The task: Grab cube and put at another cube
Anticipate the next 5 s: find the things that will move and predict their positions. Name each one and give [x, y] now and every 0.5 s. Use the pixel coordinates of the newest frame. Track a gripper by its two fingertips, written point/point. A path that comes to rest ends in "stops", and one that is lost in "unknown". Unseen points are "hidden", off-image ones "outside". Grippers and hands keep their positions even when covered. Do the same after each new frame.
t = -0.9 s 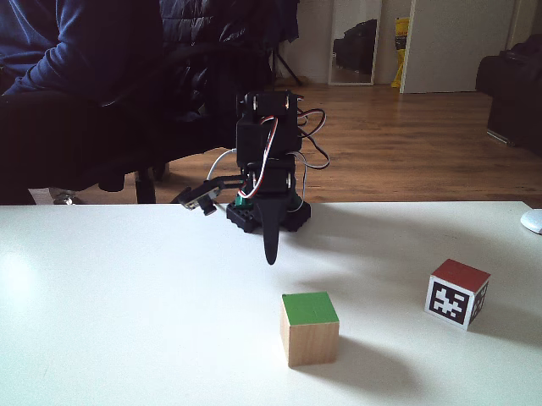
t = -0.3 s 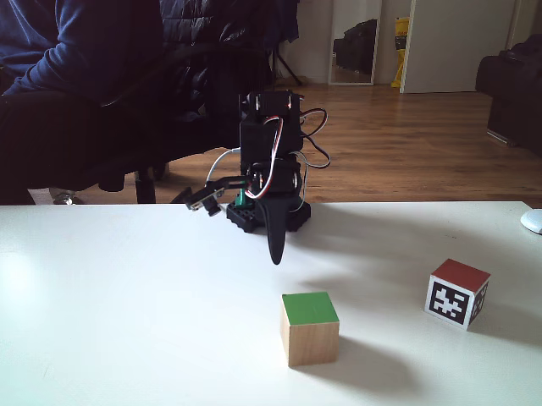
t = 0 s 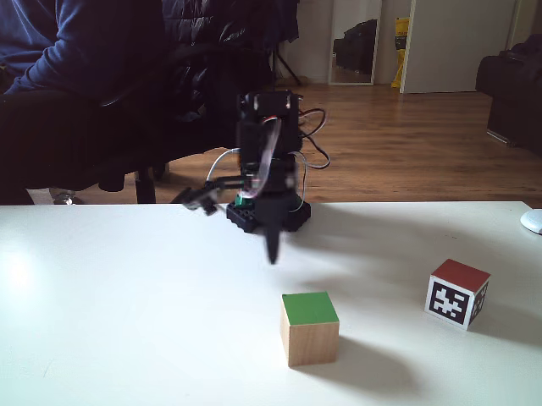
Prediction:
green-topped wooden cube: [309, 329] [309, 329] [309, 329] [309, 329] [309, 329] [309, 329] [355, 278] [401, 228] [441, 234] [458, 245] [467, 255]
black robot gripper: [273, 264]/[273, 258] [279, 259]/[278, 253] [285, 254]/[283, 248] [319, 298]/[301, 269] [324, 342]/[302, 298] [313, 367]/[301, 323] [363, 304]/[340, 272] [414, 242]/[379, 222] [459, 250]/[416, 228] [477, 262]/[432, 239] [491, 271]/[438, 250]

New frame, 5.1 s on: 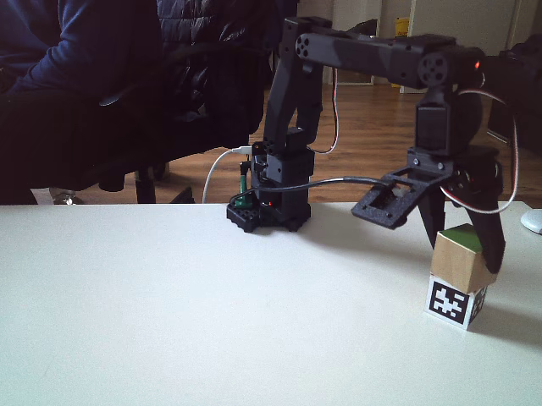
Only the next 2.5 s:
black robot gripper: [494, 273]/[440, 252] [465, 257]/[410, 242] [327, 242]/[311, 234] [270, 255]/[270, 249] [267, 266]/[267, 260] [268, 264]/[268, 258]

